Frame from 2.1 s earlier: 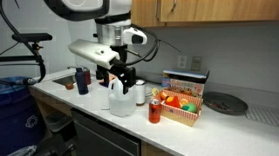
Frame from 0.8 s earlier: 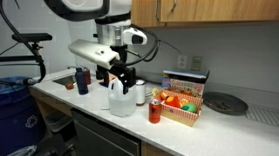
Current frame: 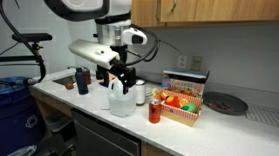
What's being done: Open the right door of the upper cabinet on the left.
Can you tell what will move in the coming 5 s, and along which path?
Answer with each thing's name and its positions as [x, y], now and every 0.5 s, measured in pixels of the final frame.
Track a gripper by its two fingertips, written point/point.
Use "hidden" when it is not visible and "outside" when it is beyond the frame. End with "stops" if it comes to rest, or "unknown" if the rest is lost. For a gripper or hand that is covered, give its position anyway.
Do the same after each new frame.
black two-finger gripper: [107, 86]/[125, 94] [111, 75]/[131, 81] [116, 64]/[138, 68] [125, 49]/[150, 51] [147, 19]/[177, 16] [158, 5]/[189, 0] outside outside outside outside outside

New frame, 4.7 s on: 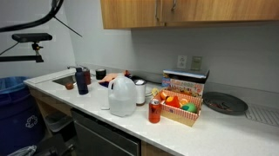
wooden cabinet door with metal handle: [220, 10] [220, 10] [220, 10] [221, 10] [224, 9] [226, 9] [231, 9] [242, 7] [250, 7] [253, 6] [260, 6]

